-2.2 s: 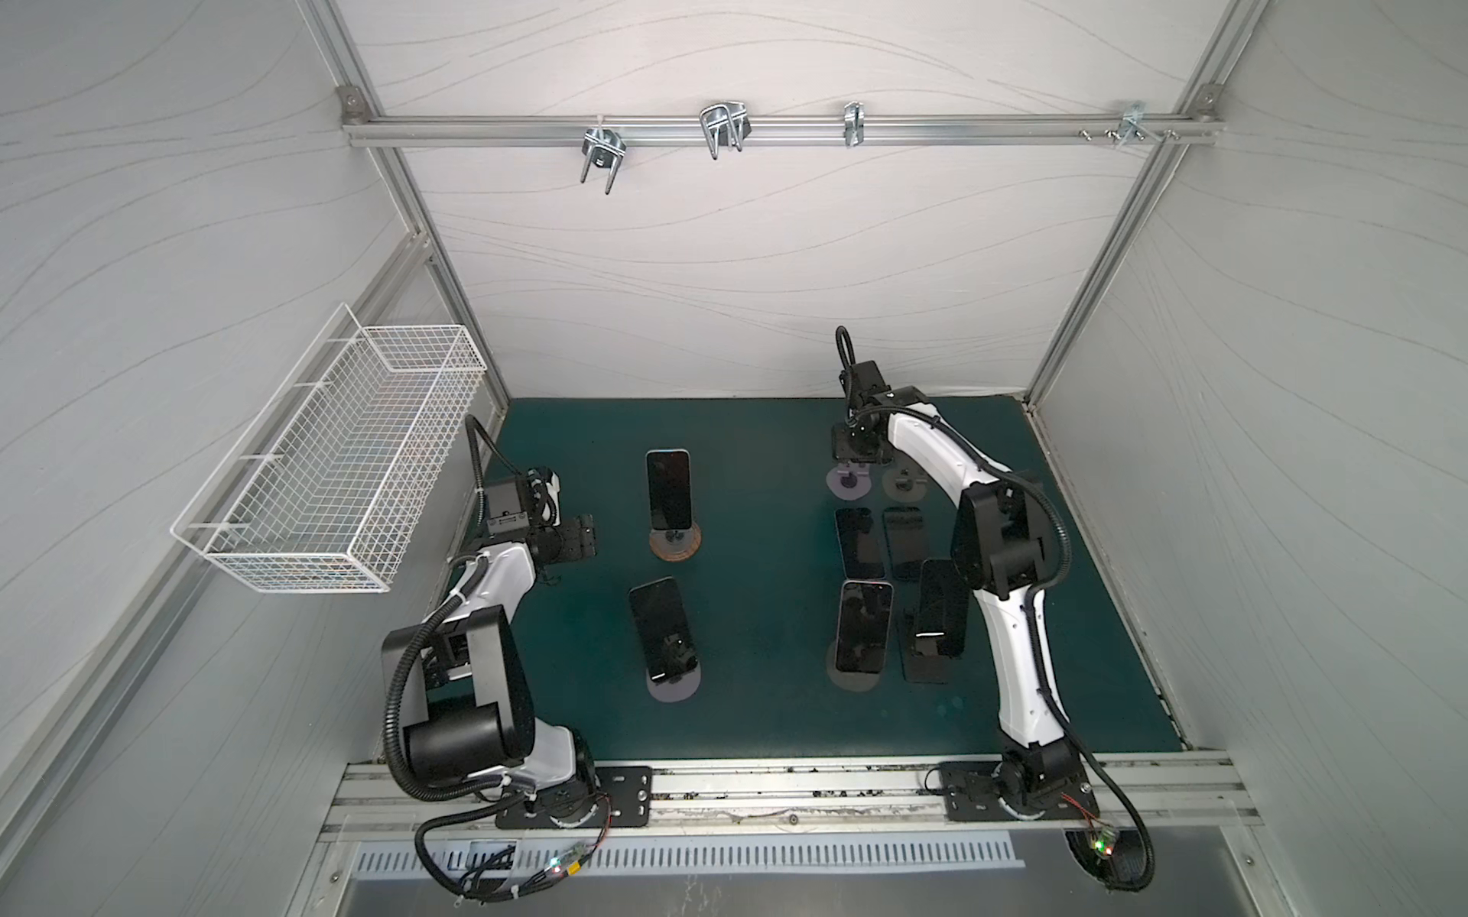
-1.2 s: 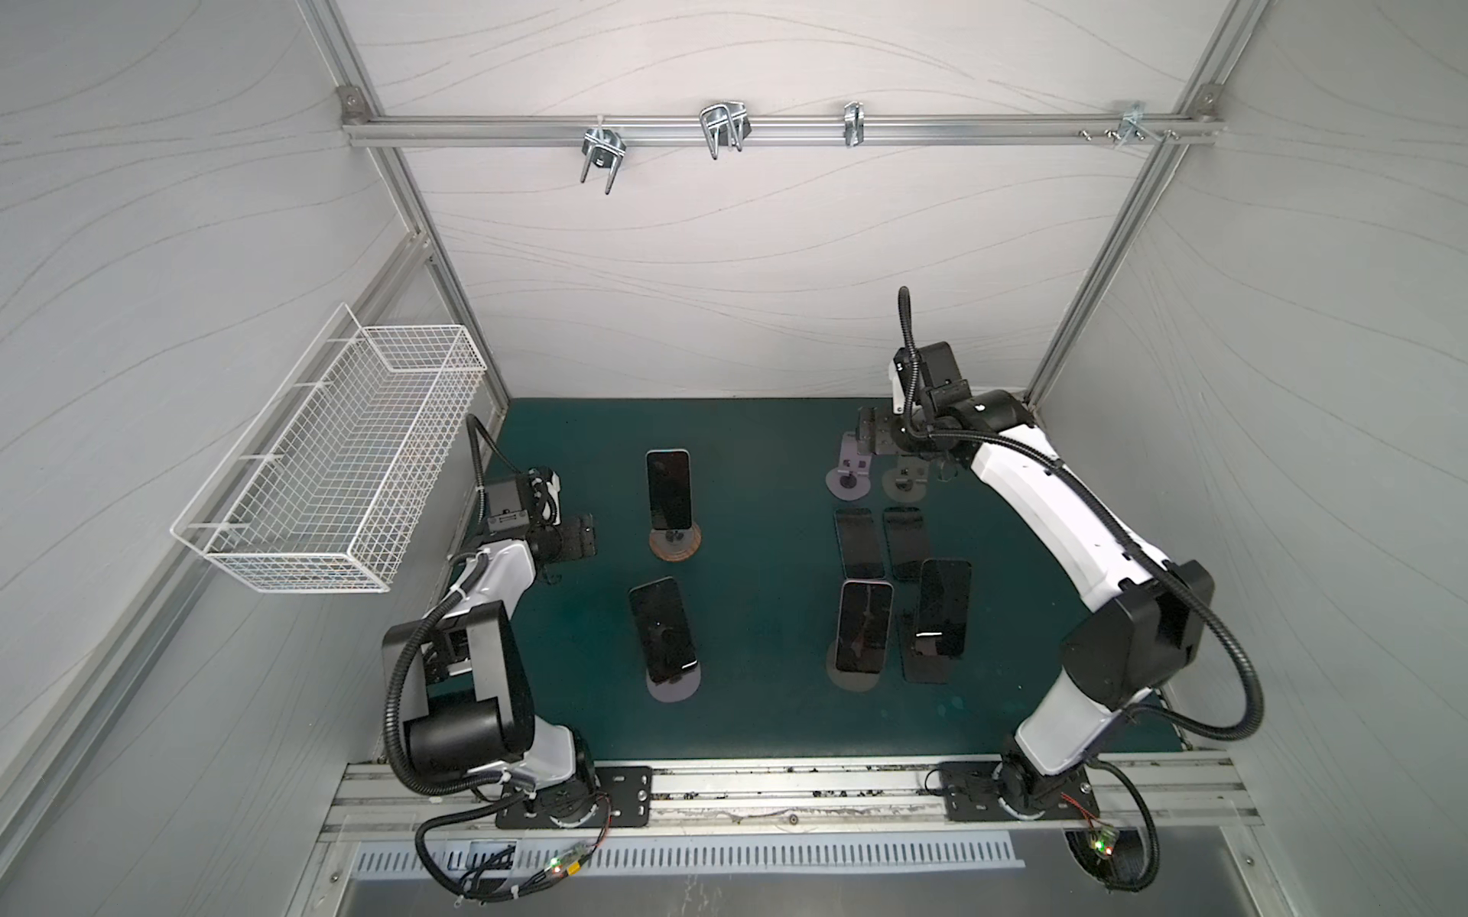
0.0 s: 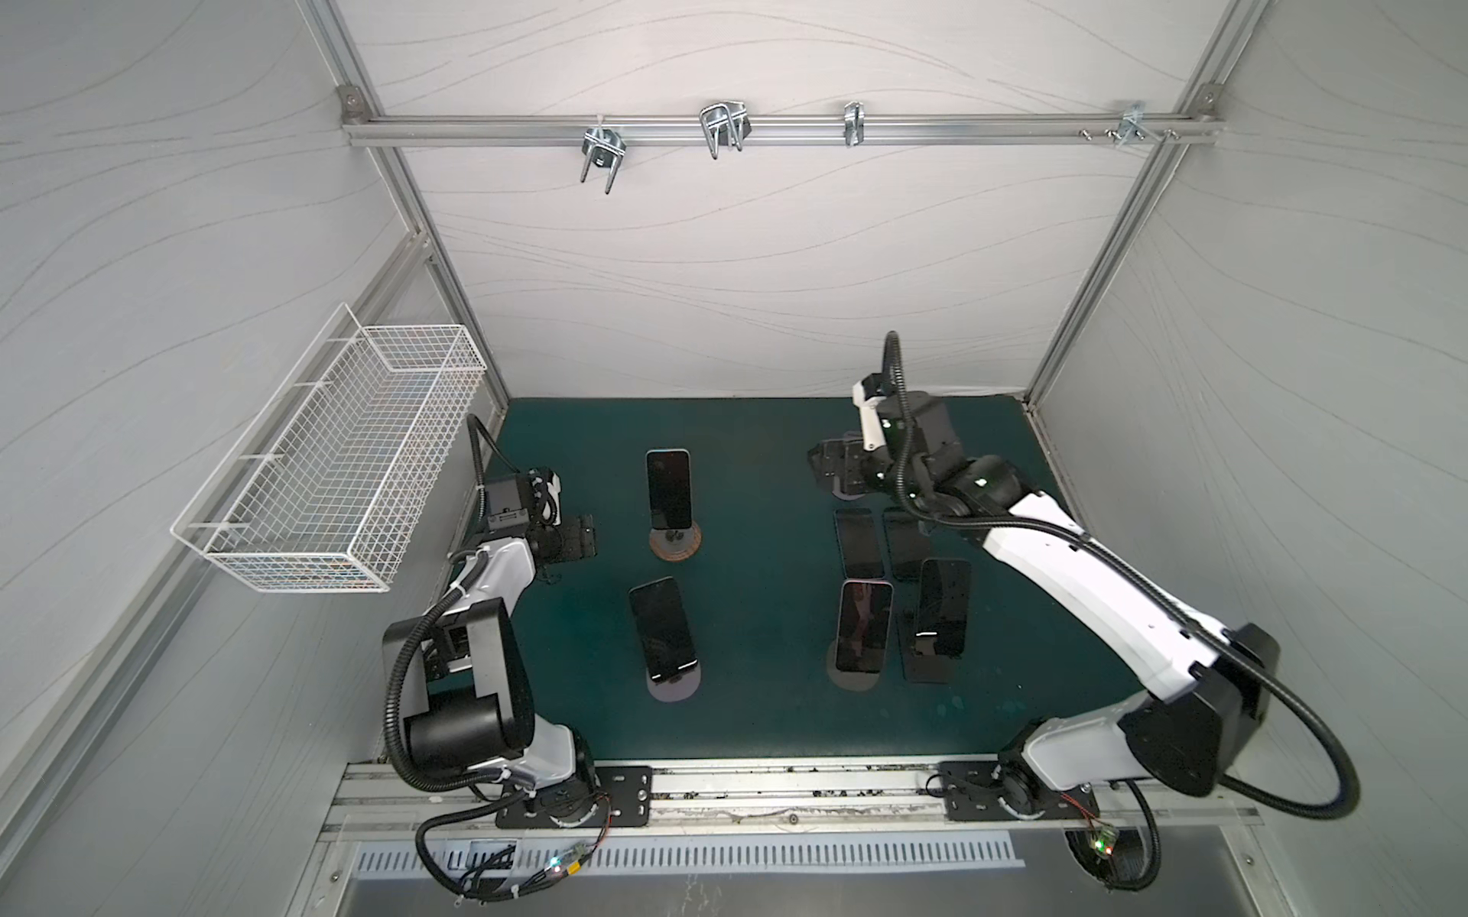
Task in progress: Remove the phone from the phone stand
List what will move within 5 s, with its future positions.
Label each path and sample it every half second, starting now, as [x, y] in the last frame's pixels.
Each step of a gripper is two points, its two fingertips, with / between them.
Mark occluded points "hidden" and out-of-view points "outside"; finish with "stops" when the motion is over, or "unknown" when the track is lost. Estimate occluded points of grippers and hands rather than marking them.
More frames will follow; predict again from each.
black phone with silver edge: [670, 488] [670, 488] [670, 488] [670, 488] [670, 488] [670, 488] [670, 488] [670, 488] [673, 483] [723, 468] [787, 491]
robot's left gripper: [545, 538]/[591, 533] [542, 539]/[591, 534] [548, 501]/[602, 495] [605, 459]/[662, 461] [630, 452]/[688, 453] [641, 467]/[695, 467] [649, 473]/[692, 473] [651, 471]/[690, 471] [649, 467]/[690, 465] [699, 445]/[743, 446] [764, 463]/[806, 465]
robot's right gripper: [814, 453]/[870, 447] [712, 482]/[767, 473] [775, 494]/[834, 481] [868, 496]/[931, 494] [950, 541]/[1016, 551] [956, 547]/[1020, 554] [956, 544]/[1020, 550] [959, 544]/[1024, 551] [959, 543]/[1024, 551] [956, 540]/[1021, 546] [956, 510]/[1023, 510]

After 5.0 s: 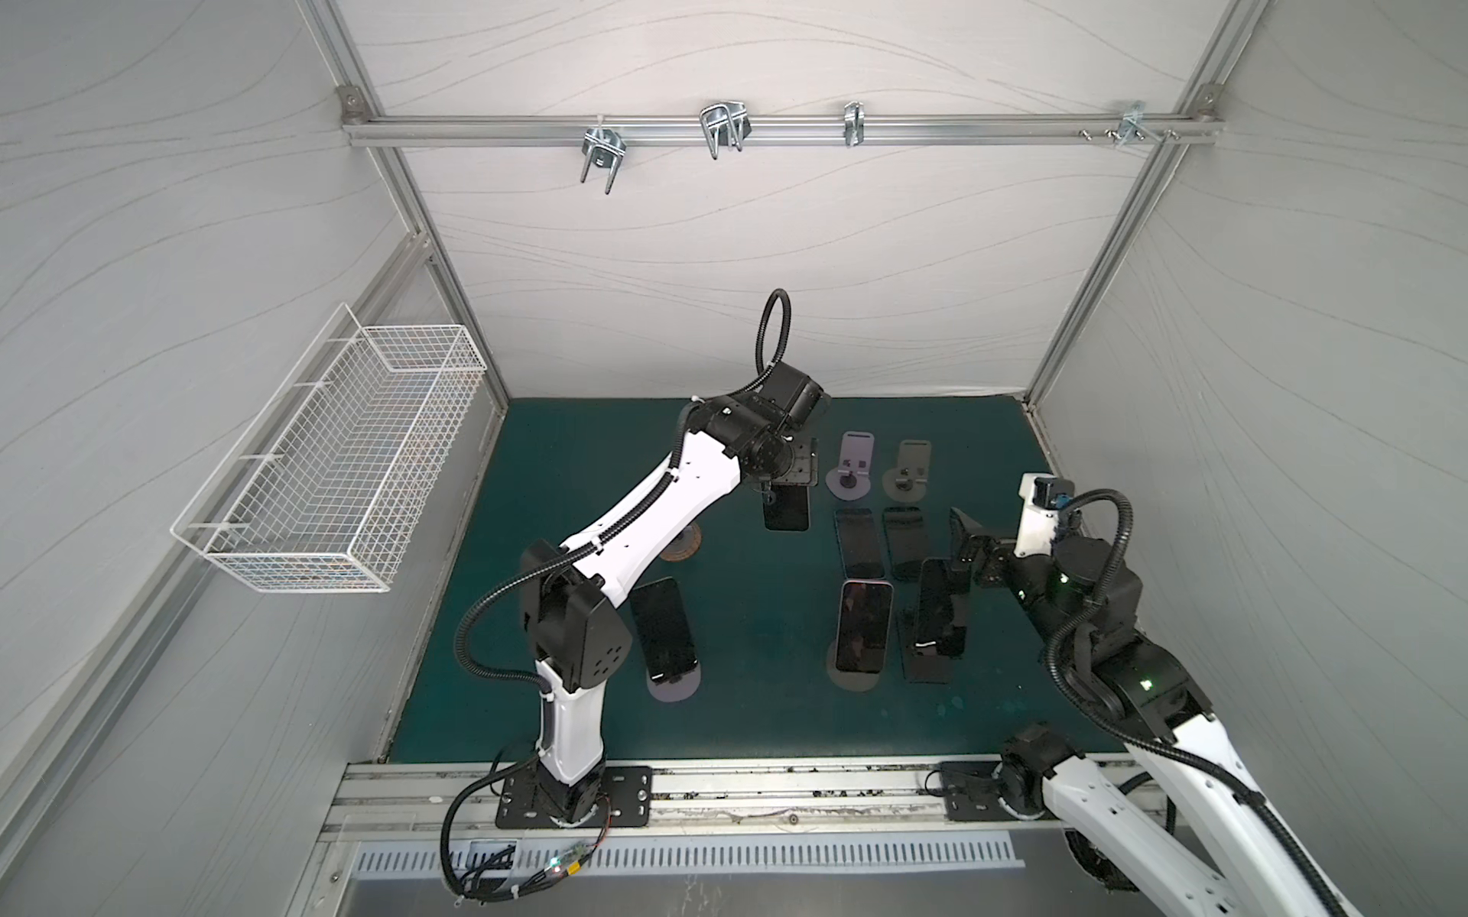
black phone with silver edge: [787, 491] [804, 514] [807, 550] stops
robot's left gripper: [764, 463]/[806, 465] [787, 489]/[827, 488] [789, 527]/[827, 527] [799, 535]/[836, 535] [789, 539]/[825, 537] [788, 540]/[824, 538] [788, 541]/[824, 539] [789, 541]/[825, 538] [789, 541]/[825, 539] [788, 541]/[829, 537] [786, 516]/[832, 515]

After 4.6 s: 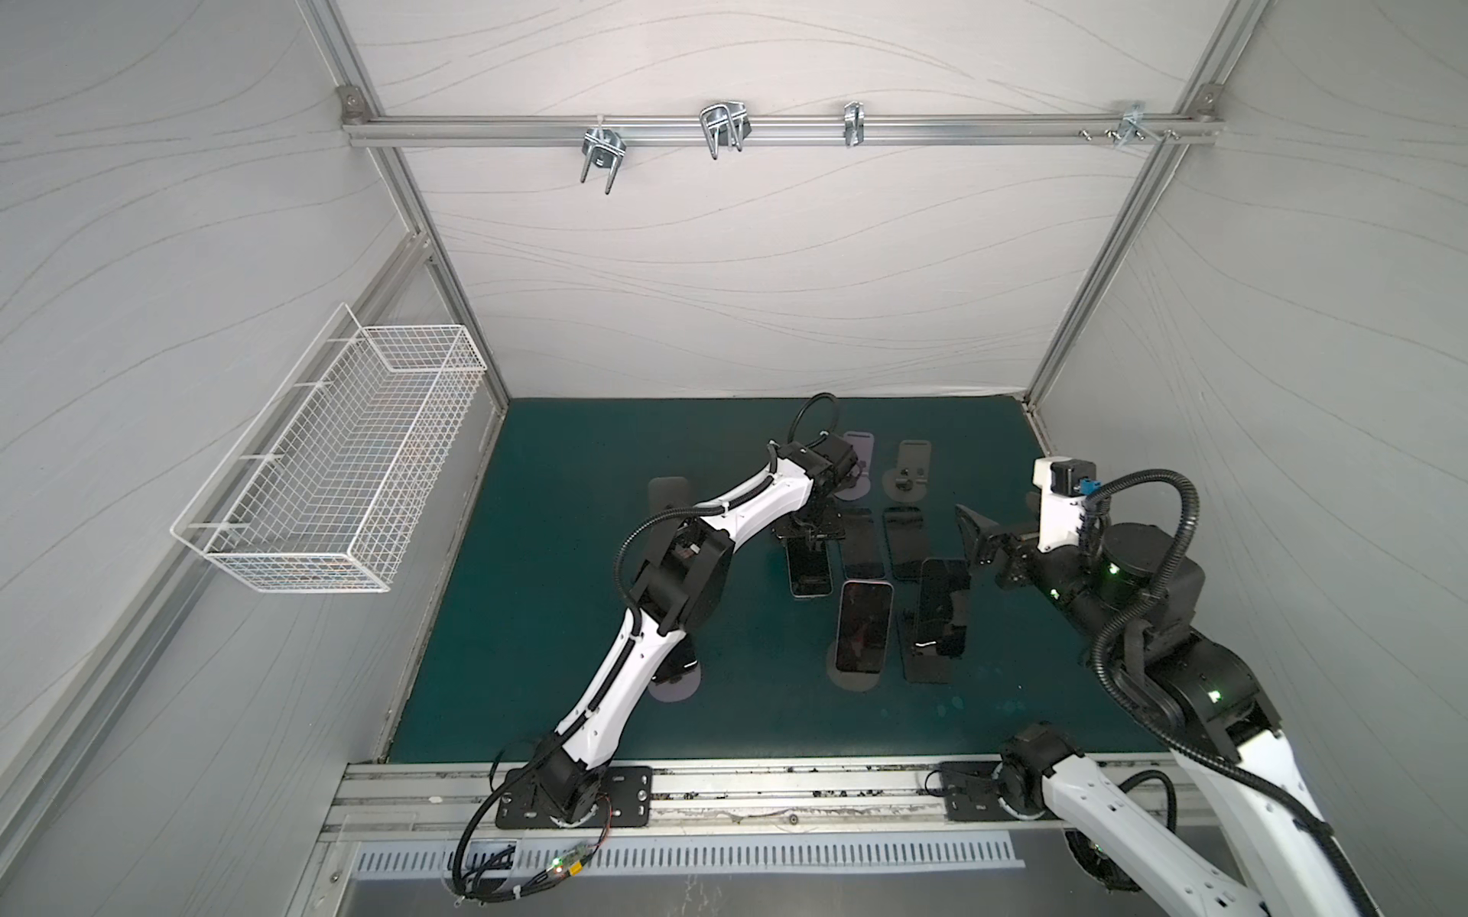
phone stand with round wooden base: [672, 518] [672, 518] [672, 518] [672, 518] [672, 518] [672, 518] [672, 518] [672, 518] [714, 482] [756, 467] [776, 462]
robot's left gripper: [788, 540]/[830, 537] [784, 492]/[834, 491] [715, 443]/[773, 445] [634, 480]/[691, 481] [639, 484]/[693, 485] [650, 495]/[686, 494] [648, 502]/[688, 500] [650, 505]/[686, 503] [681, 467]/[718, 467] [737, 453]/[774, 454] [760, 455]/[795, 457]

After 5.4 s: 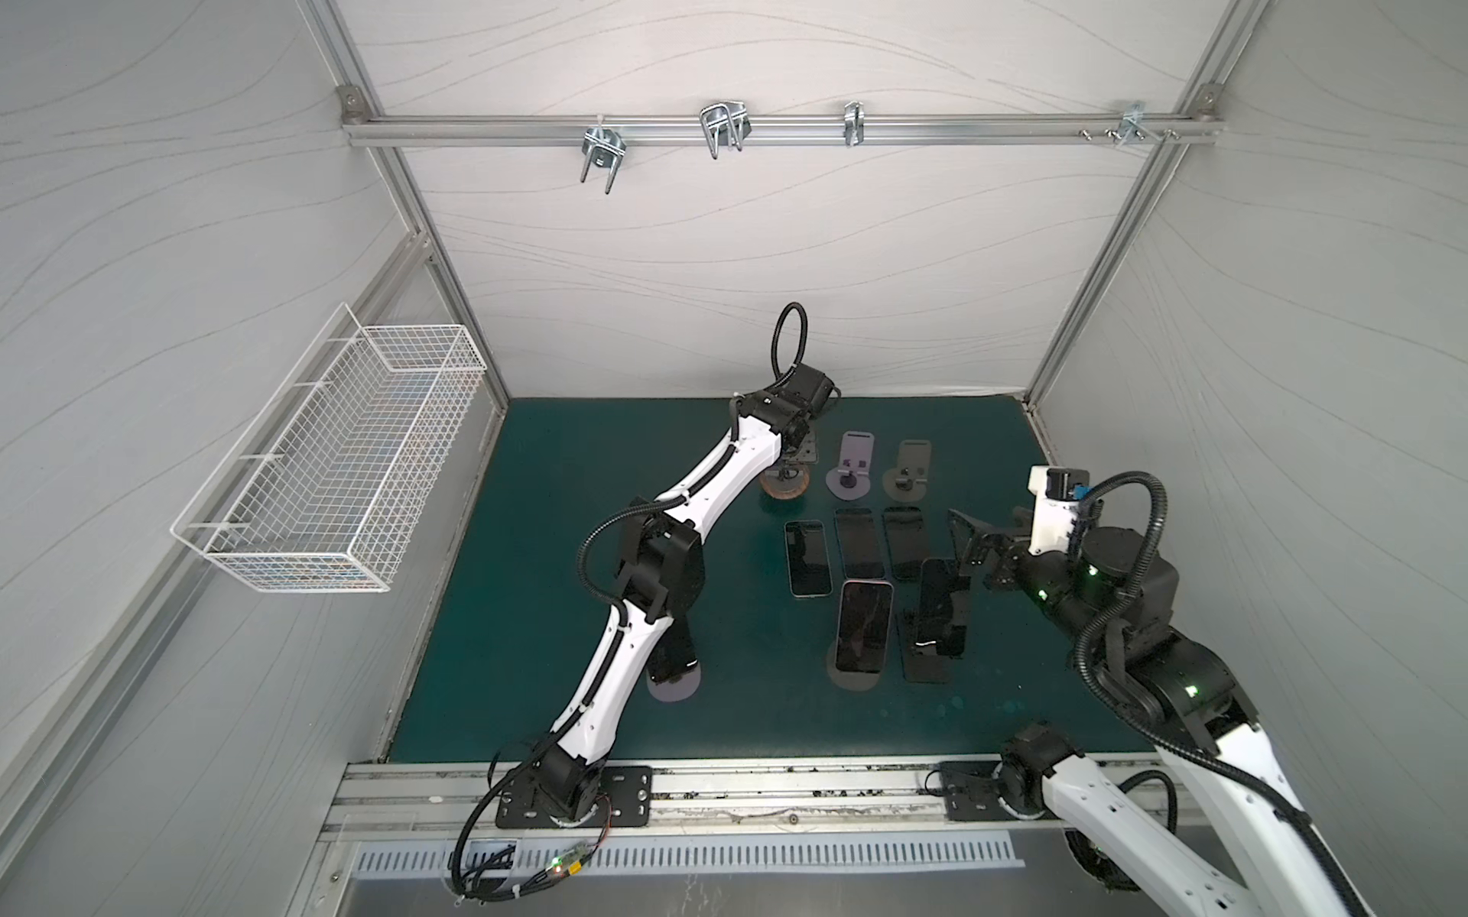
robot's left gripper: [769, 447]/[804, 448] [783, 450]/[817, 453] [783, 451]/[816, 453] [780, 451]/[814, 453] [780, 451]/[815, 452] [777, 454]/[815, 456] [773, 450]/[823, 453] [765, 413]/[821, 419] [704, 436]/[759, 443] [627, 461]/[681, 464] [580, 514]/[632, 513]
robot's right gripper: [953, 510]/[1015, 509] [935, 508]/[996, 505] [938, 502]/[999, 499] [946, 502]/[1008, 500] [950, 503]/[1012, 501] [953, 504]/[1016, 502] [955, 509]/[1019, 507] [952, 524]/[1017, 528] [938, 571]/[1000, 575] [918, 581]/[977, 584] [917, 587]/[976, 590]

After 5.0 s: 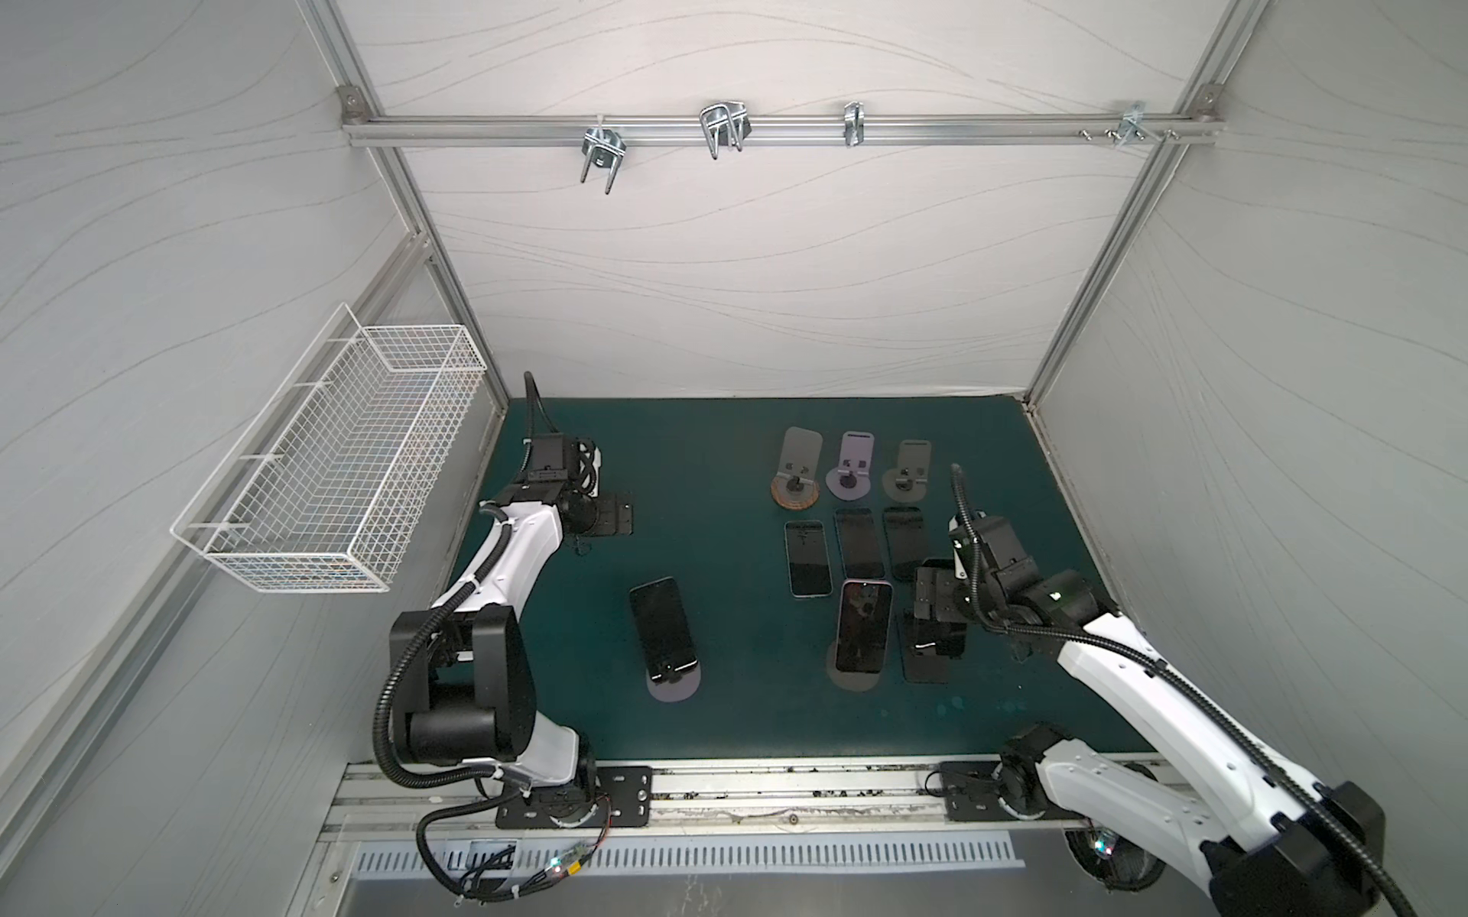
black phone: [943, 605] [943, 605] [947, 601] [937, 554] [861, 509] [790, 525] [774, 545] [757, 566] stops
robot's left gripper: [578, 515]/[630, 515] [563, 521]/[616, 521] [560, 531]/[612, 531] [561, 530]/[613, 529] [528, 535]/[581, 530] [530, 537]/[582, 531] stops
robot's right gripper: [917, 587]/[976, 590] [920, 586]/[964, 589] [928, 579]/[975, 582] [916, 530]/[963, 529] [825, 499]/[869, 488] [758, 521]/[798, 511] [732, 534]/[772, 528] [732, 553]/[770, 550] [735, 554]/[773, 553] [735, 550]/[775, 548] [733, 544]/[776, 540]

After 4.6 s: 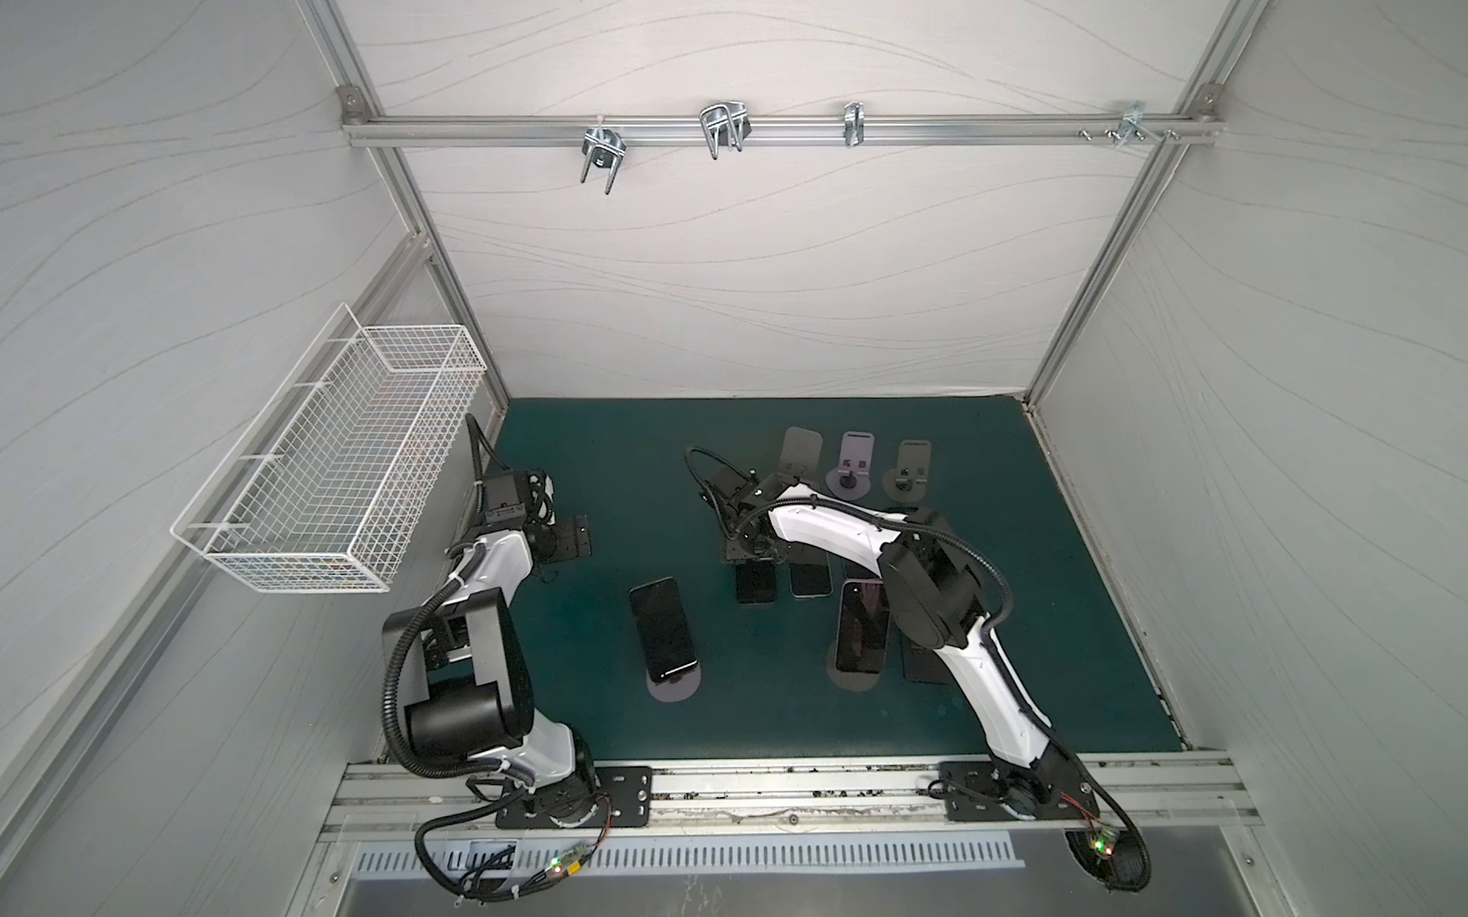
black phone stand with square base: [931, 637] [931, 637] [931, 637] [931, 637] [931, 637] [931, 637] [933, 631] [932, 586] [882, 501] [769, 475] [736, 469]
robot's right gripper: [735, 550]/[775, 548] [732, 540]/[776, 535] [766, 495]/[820, 487] [913, 516]/[972, 524] [921, 564]/[980, 571] [919, 605]/[977, 615] [921, 611]/[967, 619] [938, 564]/[982, 572] [871, 476]/[913, 478] [757, 455]/[796, 453] [727, 450]/[763, 449]

